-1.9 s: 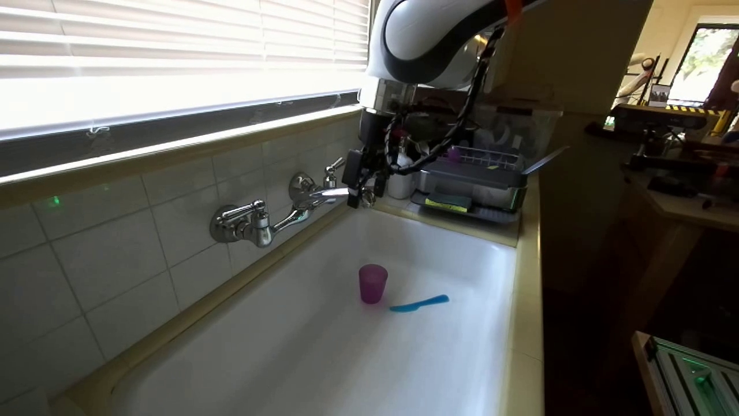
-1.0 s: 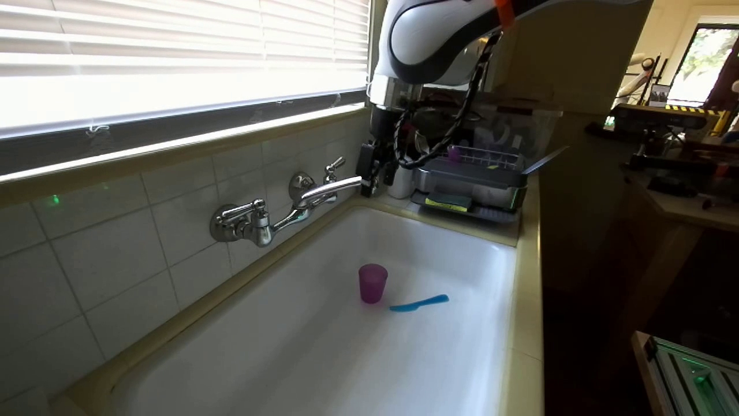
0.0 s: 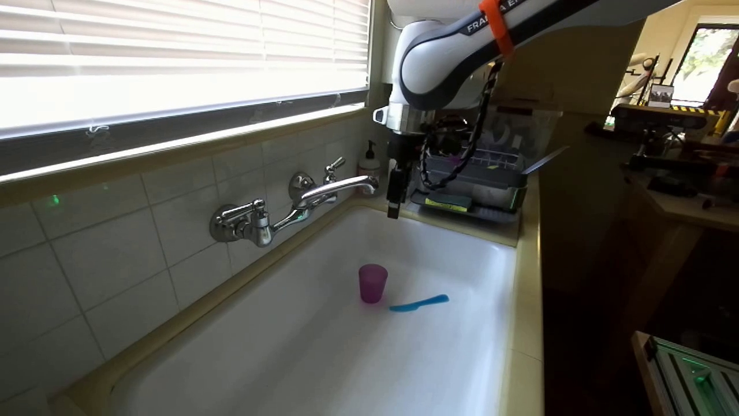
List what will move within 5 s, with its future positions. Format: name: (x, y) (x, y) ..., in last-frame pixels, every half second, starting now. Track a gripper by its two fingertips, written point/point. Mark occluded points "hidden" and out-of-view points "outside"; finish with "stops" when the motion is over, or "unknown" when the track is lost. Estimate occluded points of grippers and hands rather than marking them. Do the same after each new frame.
gripper: (400, 203)/(394, 217) (398, 227)/(398, 243) (386, 243)/(388, 261) (378, 253)/(381, 273) (374, 255)/(376, 274) (371, 268)/(372, 280) (372, 280)/(373, 292) (369, 290)/(369, 292) (367, 290)/(367, 291) (365, 294)/(365, 295) (365, 296)/(365, 297)

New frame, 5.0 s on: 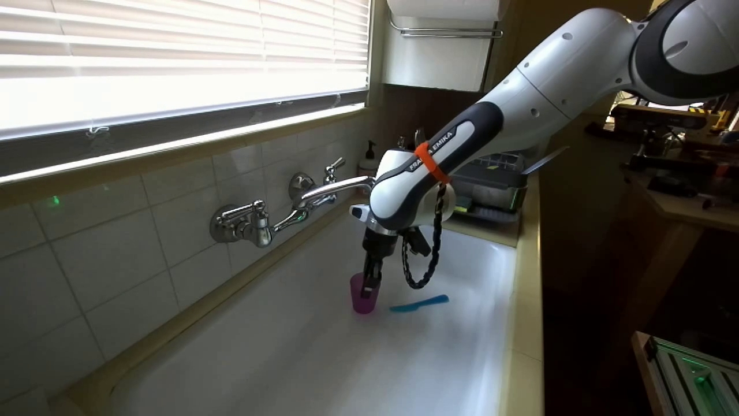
gripper: (365, 296)/(365, 297) (366, 297)/(366, 298) (372, 307)/(373, 320) (375, 296)/(376, 316) (377, 287)/(379, 307) (380, 278)/(382, 299) (394, 263)/(396, 284) (409, 235)/(408, 255) (413, 209)/(410, 226) (398, 186)/(392, 200) (373, 175)/(363, 188)

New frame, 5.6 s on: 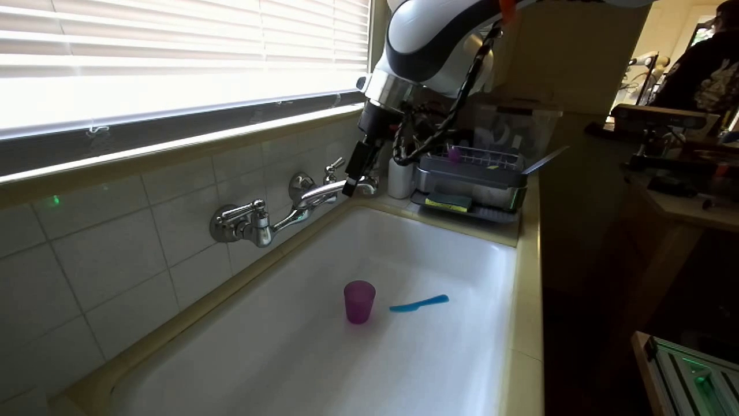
gripper: (360, 184)/(348, 195) (353, 195)/(347, 200) (349, 206)/(349, 206) (354, 196)/(346, 202) (363, 182)/(347, 194) (366, 169)/(354, 182) (366, 149)/(364, 164) (361, 146)/(369, 161) (356, 149)/(370, 162) (344, 158)/(362, 173) (335, 159)/(355, 174)

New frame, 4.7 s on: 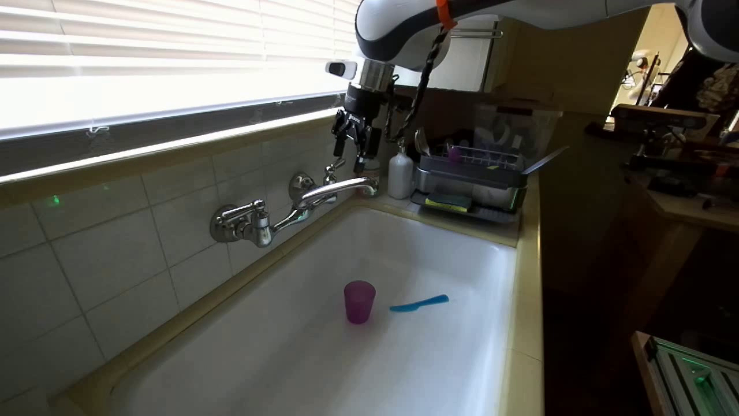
gripper: (339, 157)/(358, 172) (335, 165)/(355, 180) (339, 166)/(360, 180) (347, 168)/(369, 180) (348, 169)/(370, 180) (348, 169)/(369, 180) (342, 165)/(361, 178) (328, 159)/(344, 177) (327, 159)/(340, 178) (329, 163)/(337, 183) (333, 164)/(337, 183)

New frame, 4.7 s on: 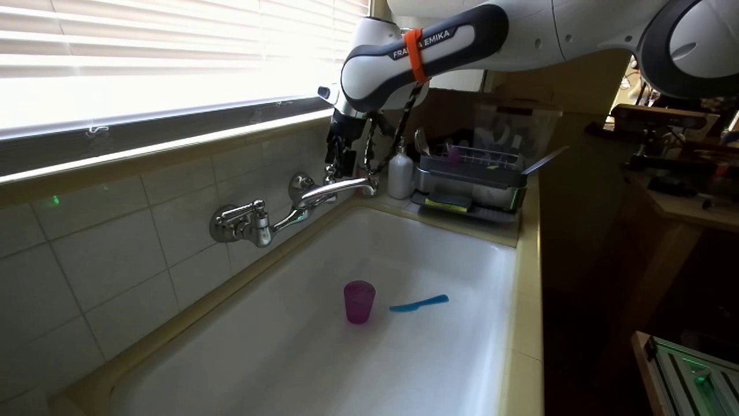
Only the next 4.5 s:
gripper: (329, 164)/(337, 184) (335, 163)/(338, 182) (344, 161)/(344, 179) (358, 161)/(355, 176) (376, 160)/(370, 175) (398, 166)/(392, 180) (420, 180)/(415, 194) (426, 192)/(421, 206) stops

